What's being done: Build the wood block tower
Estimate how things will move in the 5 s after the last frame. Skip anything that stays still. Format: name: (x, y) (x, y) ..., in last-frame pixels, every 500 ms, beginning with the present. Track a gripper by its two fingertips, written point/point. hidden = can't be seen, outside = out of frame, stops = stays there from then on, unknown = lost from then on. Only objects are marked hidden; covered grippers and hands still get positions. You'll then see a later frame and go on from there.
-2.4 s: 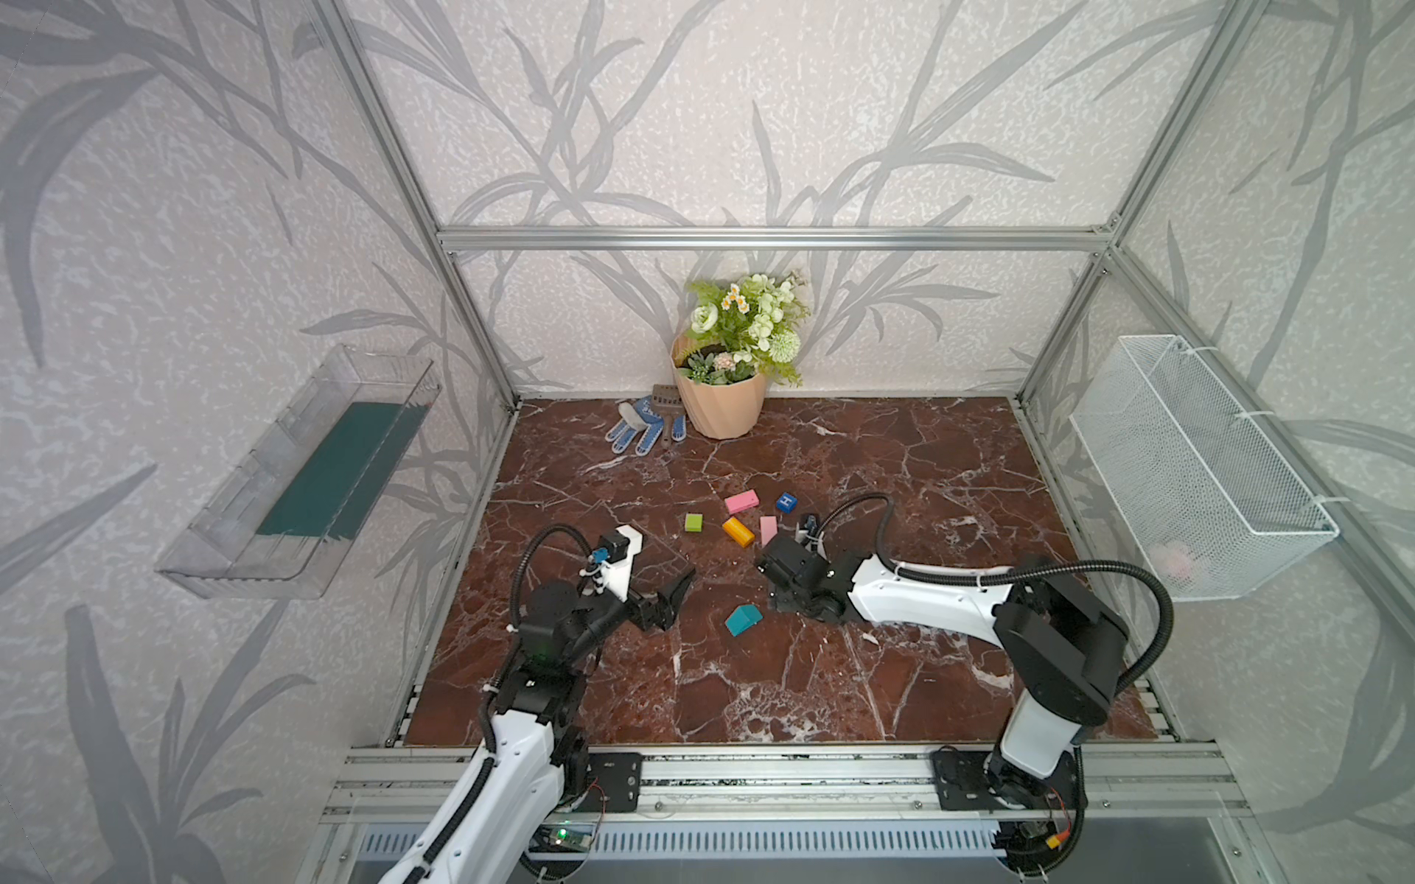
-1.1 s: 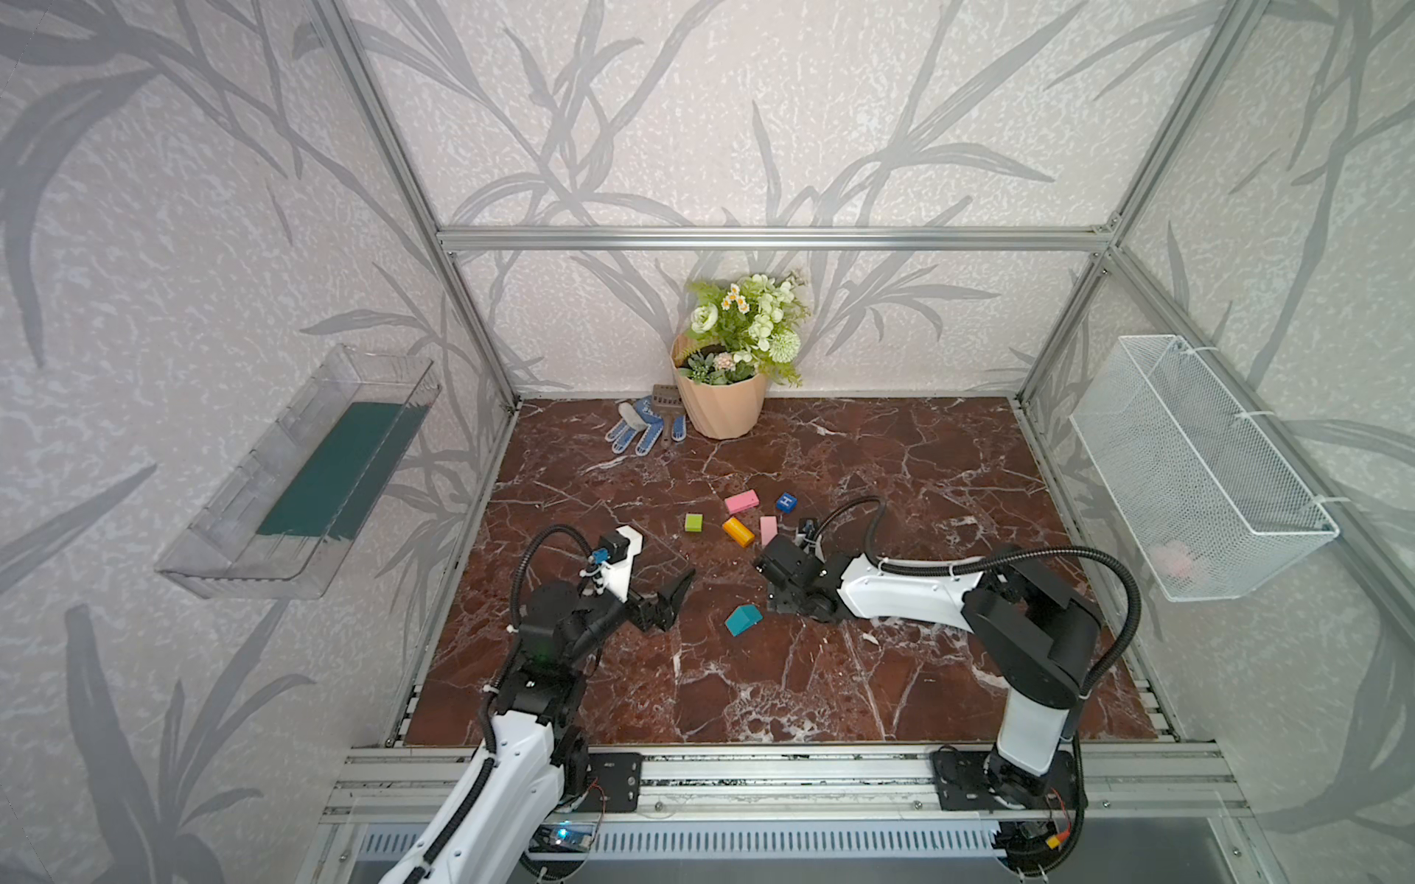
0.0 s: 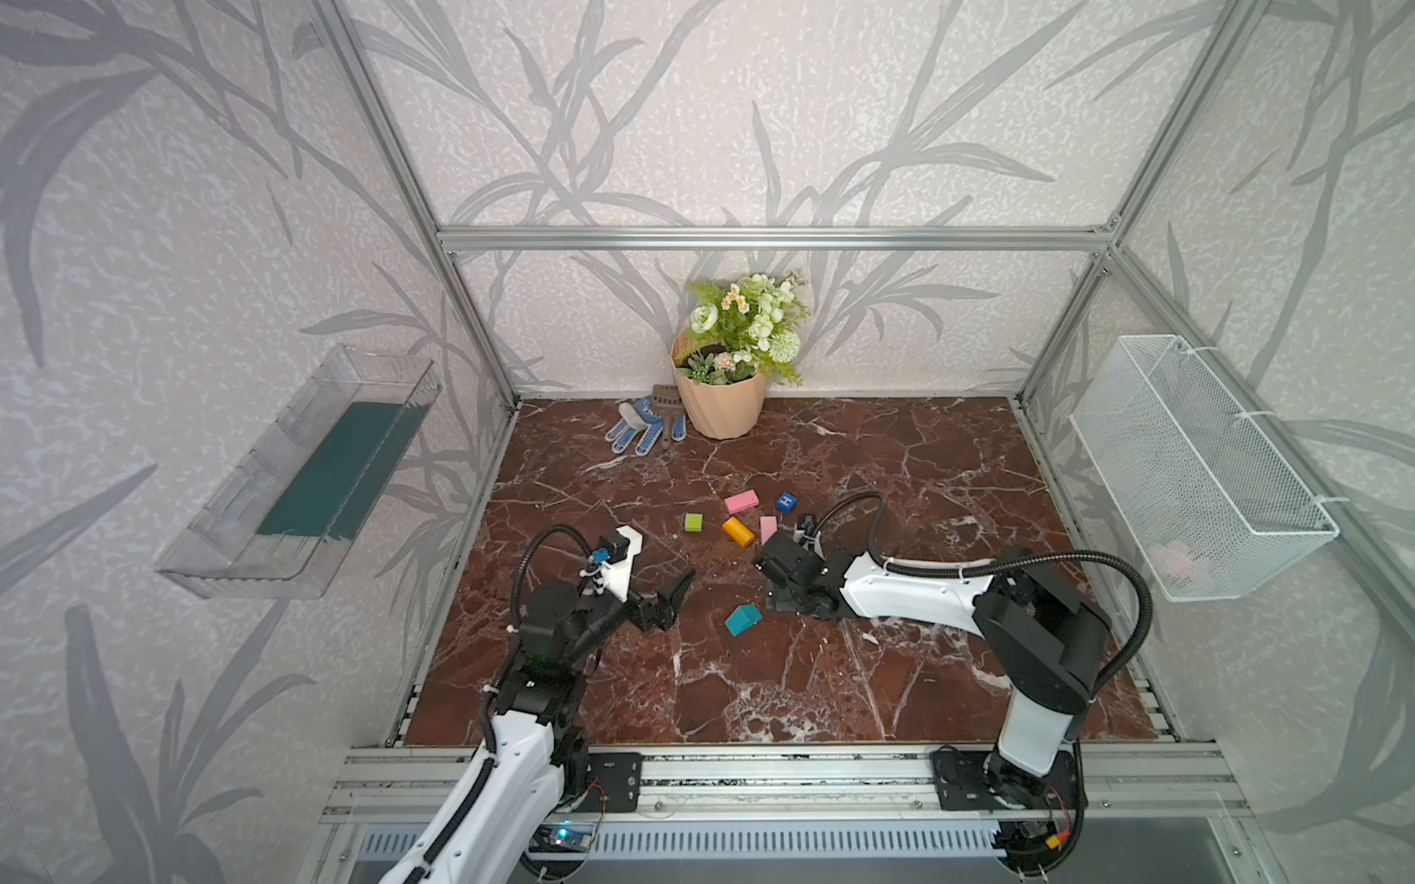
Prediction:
robot's right gripper: (777, 585)/(822, 586) (779, 581)/(821, 583) (787, 581)/(819, 582) (787, 580)/(819, 582) (789, 580)/(820, 583) (787, 581)/(823, 585) (784, 582)/(826, 585) (770, 552)/(819, 545) (753, 528)/(784, 519) (756, 539)/(782, 529) (788, 540)/(815, 534)

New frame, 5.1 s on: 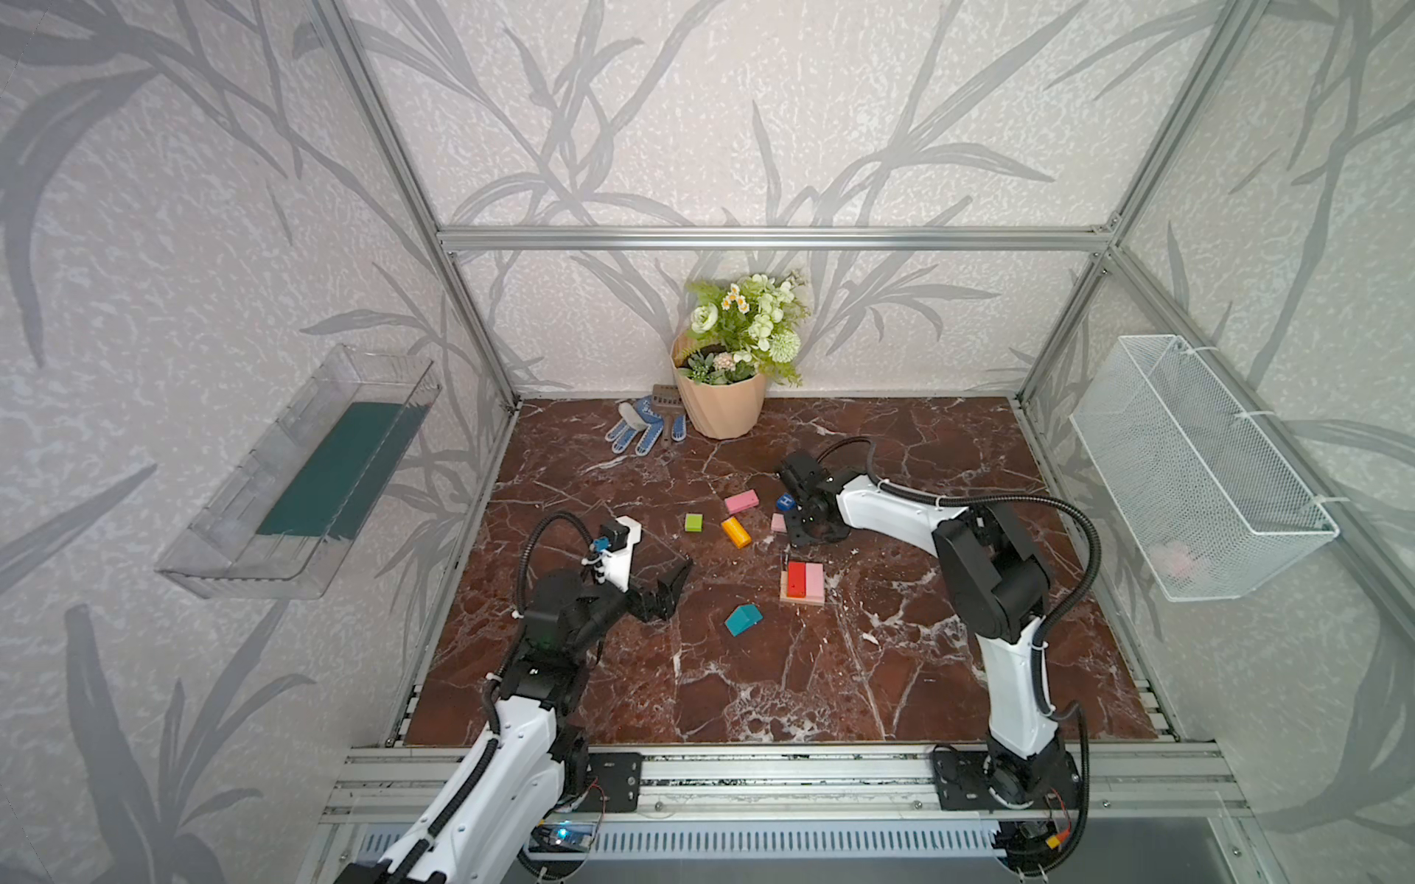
robot's left gripper: (644, 534)/(691, 562) (643, 533)/(691, 561) (643, 534)/(690, 563) (642, 535)/(689, 563) (642, 534)/(689, 562) (641, 534)/(689, 562) (641, 535)/(689, 564) (677, 543)/(713, 576) (704, 539)/(729, 575) stops
robot's right gripper: (795, 538)/(823, 532) (781, 547)/(819, 539) (767, 534)/(811, 528) (768, 524)/(805, 522) (770, 522)/(799, 521) (788, 532)/(819, 531) (819, 547)/(852, 549) (796, 564)/(829, 566) stops

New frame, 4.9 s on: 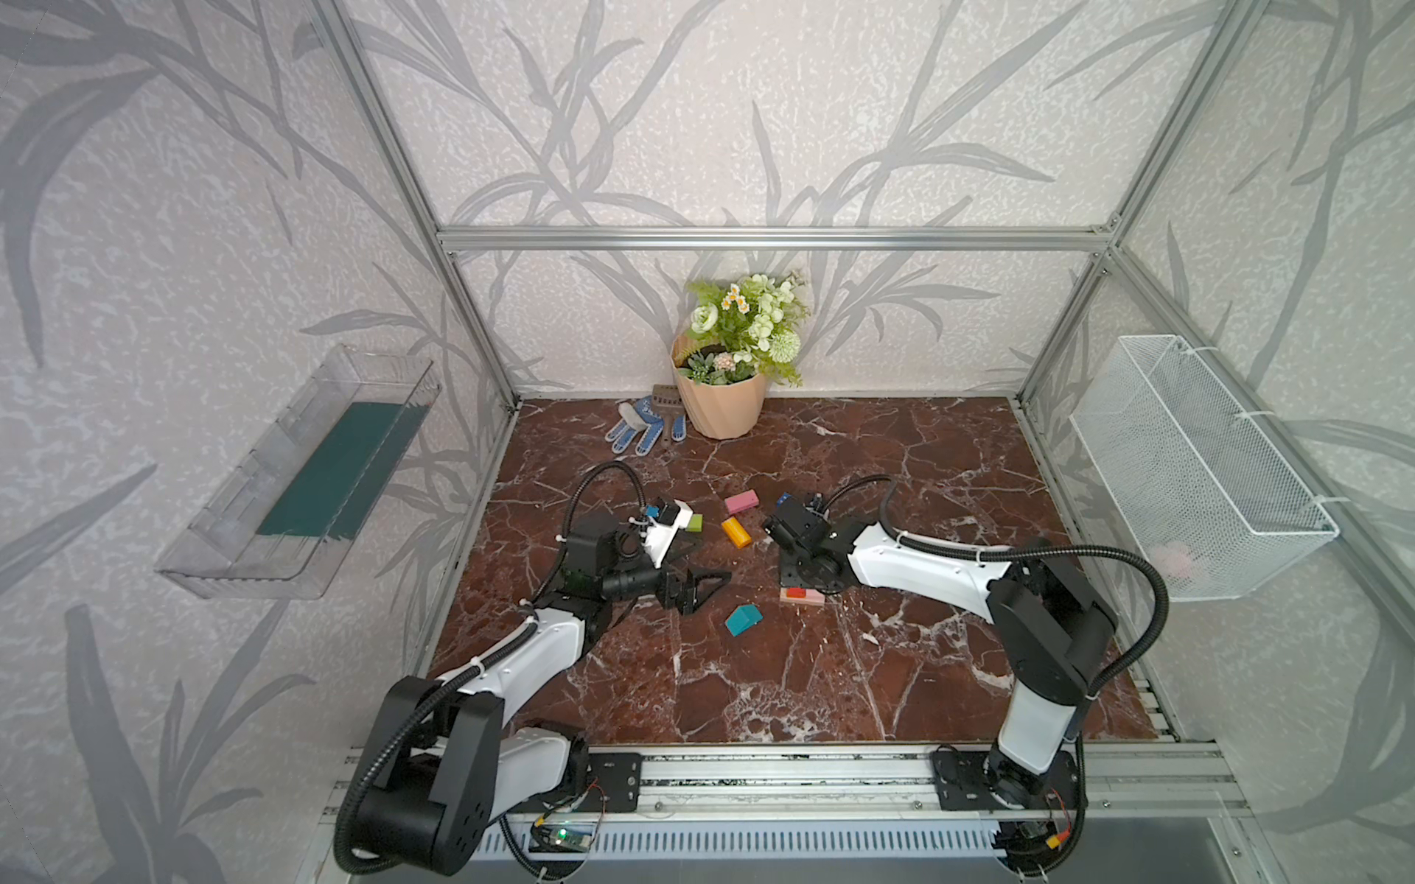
robot's right gripper: (788, 569)/(820, 572) (789, 569)/(821, 571) (789, 568)/(822, 570) (788, 566)/(820, 568) (788, 566)/(821, 569) (789, 566)/(821, 569) (785, 567)/(824, 570) (782, 560)/(826, 562) (754, 553)/(798, 547) (706, 548)/(742, 536) (723, 543)/(754, 533)

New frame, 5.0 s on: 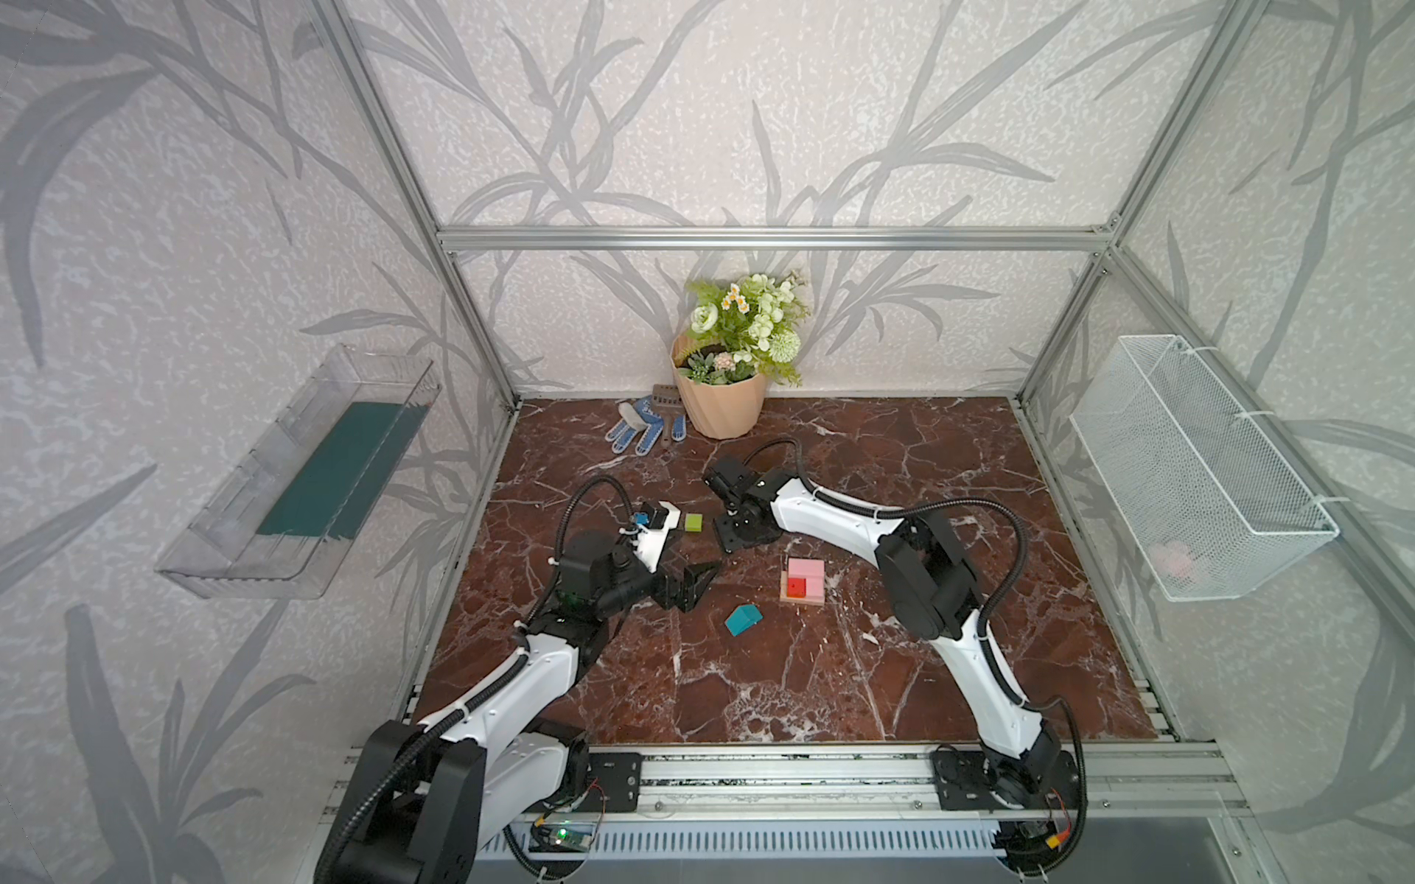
robot's right gripper: (723, 543)/(754, 533) (734, 538)/(747, 534) (765, 538)/(792, 535) (741, 556)/(770, 550) (726, 548)/(754, 542) (732, 554)/(769, 543) (743, 545)/(780, 535) (737, 539)/(774, 530) (735, 533)/(766, 524) (737, 532)/(764, 525) (747, 541)/(774, 532)

